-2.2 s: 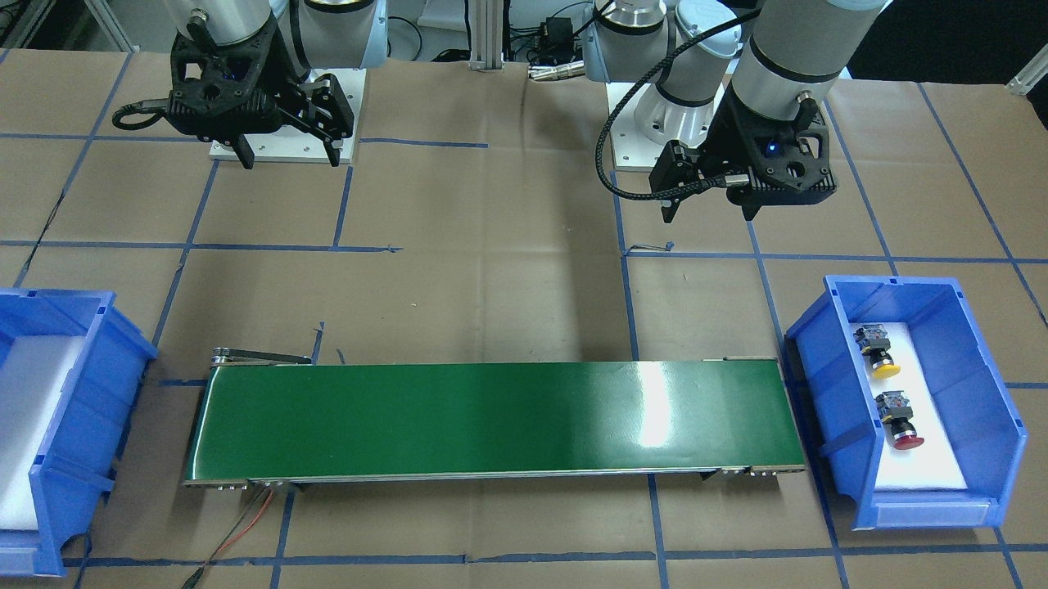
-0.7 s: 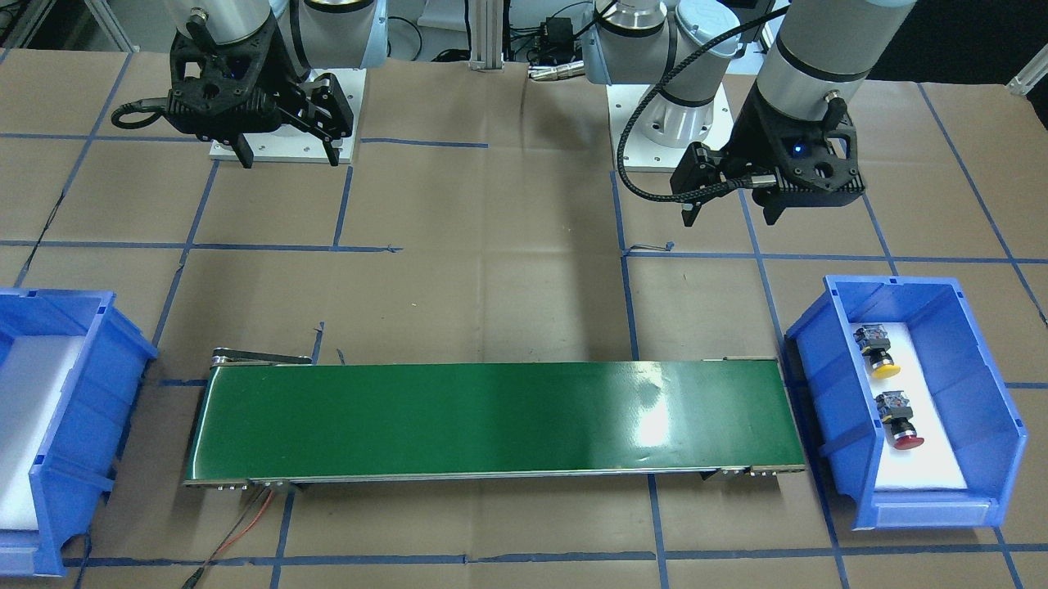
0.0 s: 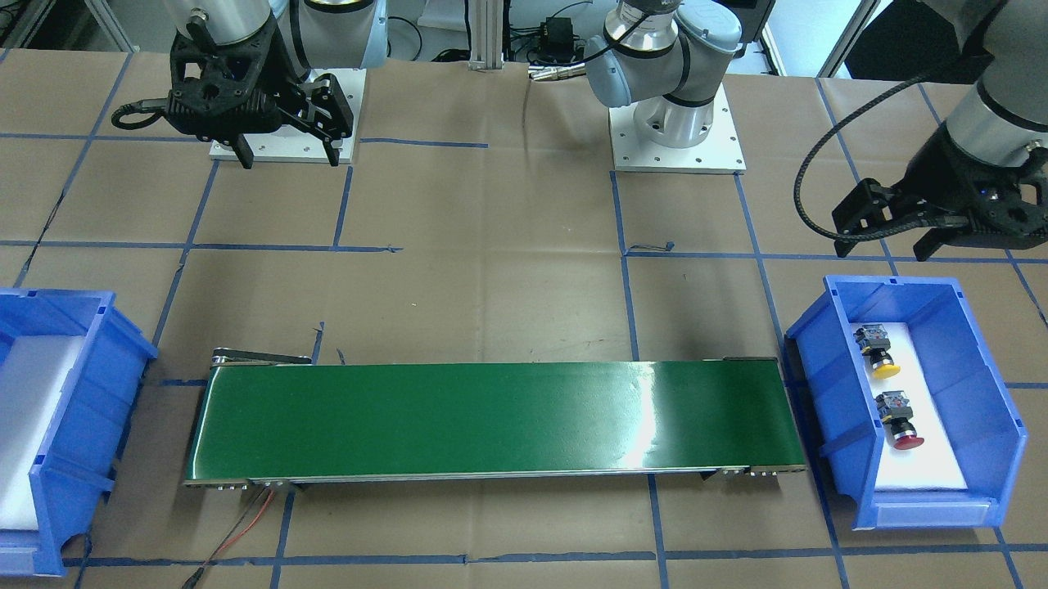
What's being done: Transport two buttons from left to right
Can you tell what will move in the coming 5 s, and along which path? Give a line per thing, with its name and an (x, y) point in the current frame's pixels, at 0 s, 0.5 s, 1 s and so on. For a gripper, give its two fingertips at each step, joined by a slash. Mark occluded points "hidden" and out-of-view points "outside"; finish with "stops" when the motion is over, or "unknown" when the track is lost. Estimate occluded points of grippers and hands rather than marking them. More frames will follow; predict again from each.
yellow push button: (876, 350) (876, 350) (876, 350) (876, 350) (876, 350) (876, 350) (884, 349) (901, 347) (913, 346) (874, 352) (836, 358)
robot's left gripper: (914, 256)/(842, 252) (992, 266)/(925, 261) (970, 299)/(908, 294) (930, 323)/(872, 322) (913, 341)/(858, 339) (904, 351)/(849, 349) (892, 357)/(843, 354) (881, 358)/(857, 358) (923, 351)/(897, 351) (970, 332)/(941, 330) (896, 359)/(864, 358)

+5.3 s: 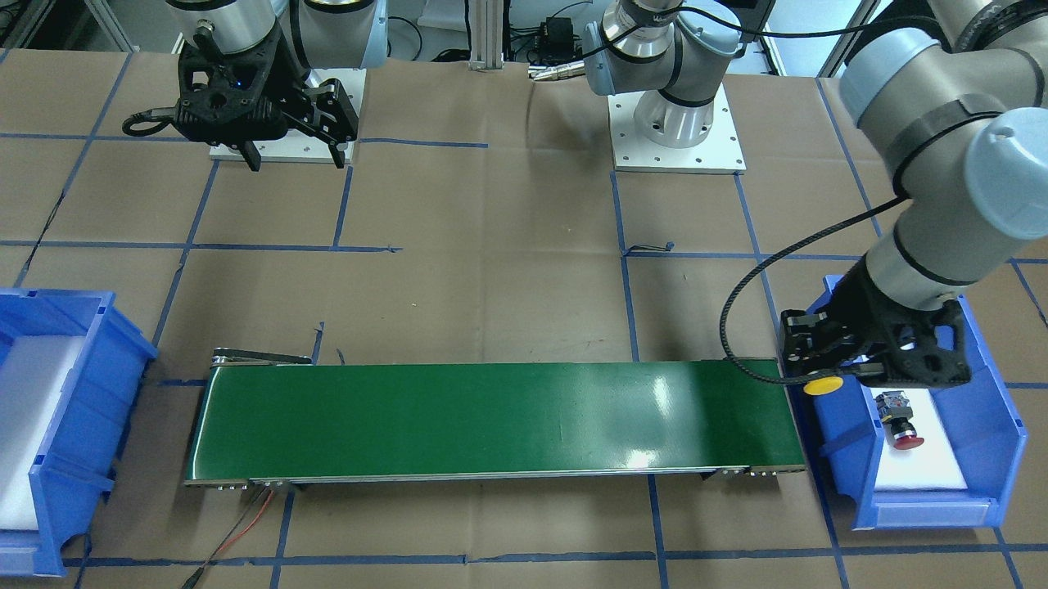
yellow push button: (815, 362) (772, 387) (729, 413) (704, 423) (687, 424) (669, 424) (652, 425) (634, 425) (618, 425) (601, 425) (585, 425)
robot's left gripper: (821, 366)/(789, 365) (754, 392)/(724, 391) (730, 419)/(701, 418) (726, 423)/(688, 421) (757, 397)/(689, 393) (790, 334)/(715, 329) (884, 324)/(808, 317) (987, 326)/(916, 320) (1007, 350)/(938, 347) (988, 392)/(923, 389) (956, 419)/(895, 416)

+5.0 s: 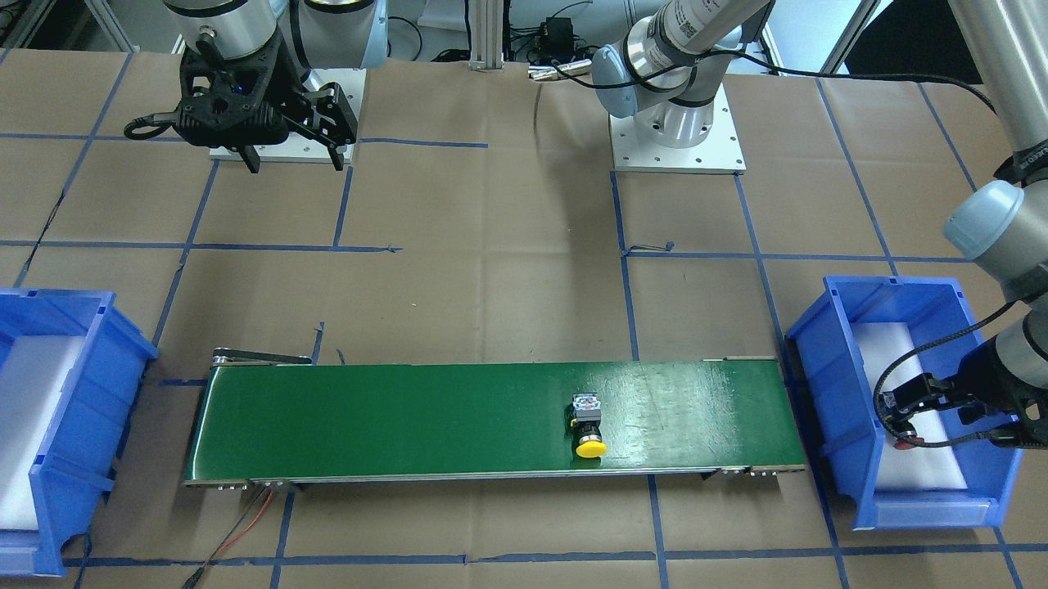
yellow push button: (586, 425) (571, 426) (555, 427) (538, 427) (521, 427) (504, 427) (489, 427) (472, 428) (455, 429) (438, 429) (421, 429)
red push button: (899, 419) (899, 419) (899, 419) (900, 418) (906, 411) (926, 373) (945, 317) (873, 329) (793, 350) (770, 368) (748, 385)
robot's left gripper: (958, 418)/(897, 415) (928, 427)/(871, 424) (922, 428)/(869, 425) (900, 433)/(879, 432) (915, 429)/(894, 428) (938, 382)/(916, 381) (958, 323)/(935, 322) (897, 341)/(873, 343) (802, 360)/(778, 363) (775, 376)/(752, 379) (761, 396)/(738, 398)
robot's right gripper: (337, 167)/(260, 169) (338, 171)/(262, 173) (338, 184)/(261, 186) (334, 215)/(255, 217) (333, 236)/(253, 238) (334, 257)/(254, 260) (332, 275)/(250, 277) (334, 276)/(253, 278) (335, 276)/(255, 278) (338, 283)/(259, 285) (346, 337)/(268, 340)

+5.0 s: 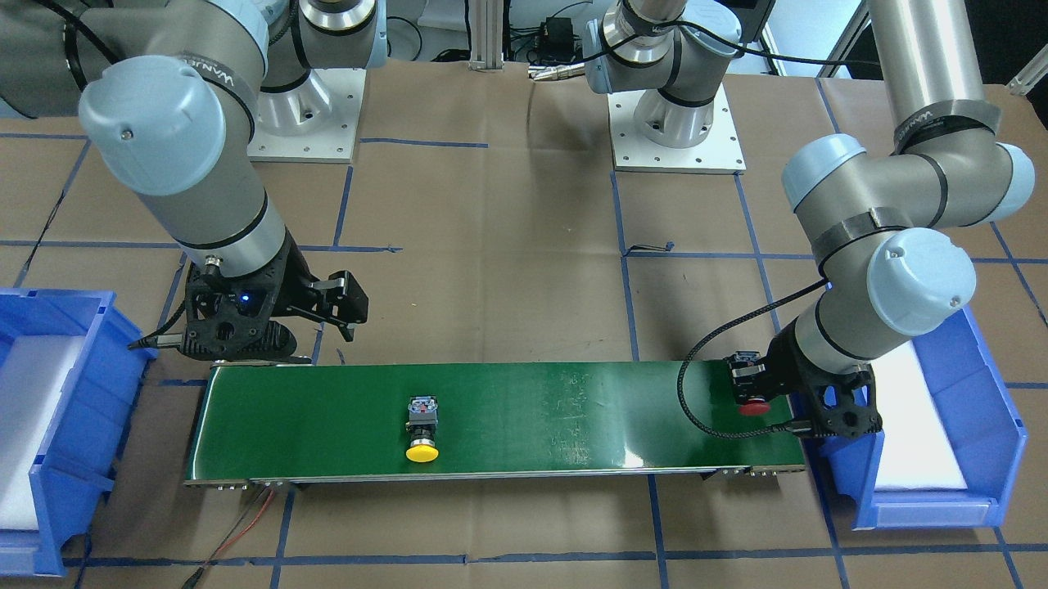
yellow push button: (422, 429) (405, 430) (387, 430) (369, 430) (352, 431) (336, 432) (321, 430) hidden hidden hidden (24, 377)
red push button: (748, 384) (745, 398) (735, 405) (719, 406) (702, 406) (686, 406) (670, 406) (654, 406) (638, 406) (622, 406) (605, 407)
robot's left gripper: (761, 395)/(738, 397) (760, 409)/(738, 410) (768, 408)/(730, 410) (798, 378)/(733, 383) (789, 307)/(718, 308) (765, 249)/(692, 250) (754, 237)/(681, 237) (753, 236)/(679, 236) stops
robot's right gripper: (346, 333)/(268, 336) (346, 388)/(266, 391) (349, 402)/(272, 401) (357, 396)/(285, 393) (372, 422)/(303, 418) (374, 437)/(308, 433) (342, 435)/(312, 434) (221, 411)/(185, 410) outside outside (39, 384)/(7, 387)

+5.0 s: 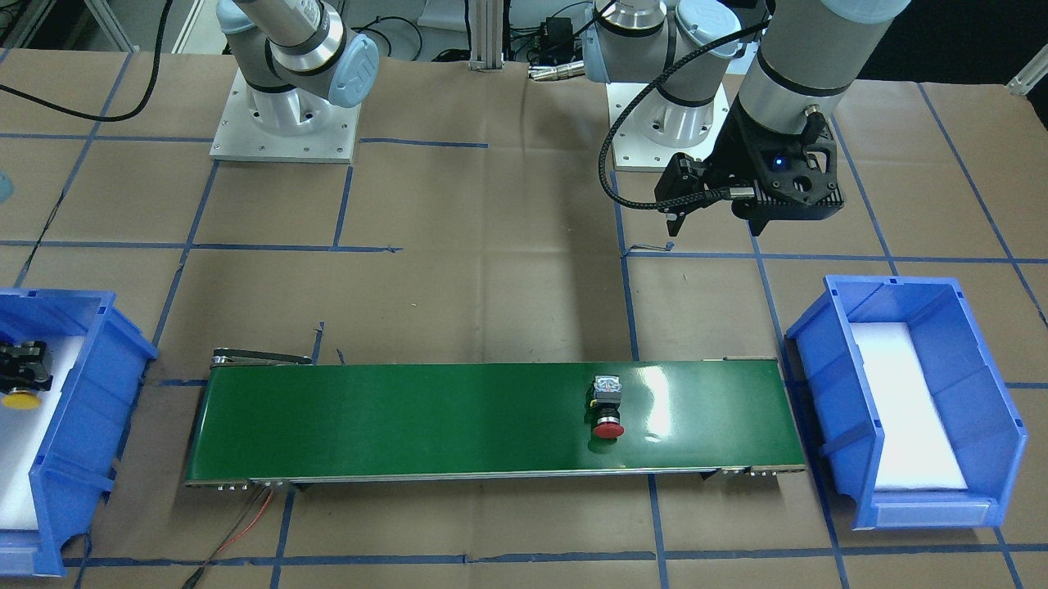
yellow push button: (23, 376) (39, 381) (46, 385) stops
red push button: (606, 407) (590, 407) (574, 407) (557, 408) (540, 409) (523, 409) (505, 409) (488, 409) (470, 409) (453, 410) (436, 411)
robot's right gripper: (36, 385)/(3, 388) (63, 384)/(33, 386) (67, 391)/(17, 394) (43, 390)/outside outside (91, 334)/outside (255, 319)/(163, 311) (297, 315)/(208, 309) (296, 317)/(208, 311) (299, 319)/(210, 313) (308, 330)/(222, 325)

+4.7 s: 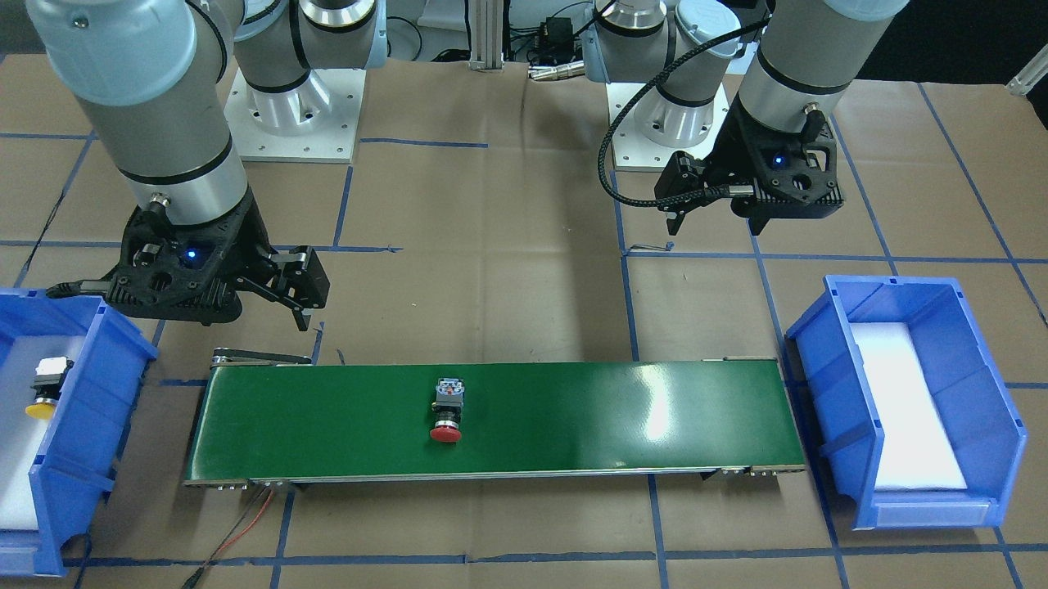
red push button: (447, 411) (430, 411) (412, 411) (395, 411) (378, 413) (361, 414) (324, 415) (279, 417) (239, 419) hidden hidden
robot's right gripper: (301, 323)/(213, 317) (311, 334)/(226, 329) (349, 359)/(270, 351) (394, 405)/(320, 400) (401, 423)/(331, 419) (395, 420)/(329, 414) (376, 405)/(317, 398) (328, 390)/(299, 387) (238, 396)/(205, 394) outside outside

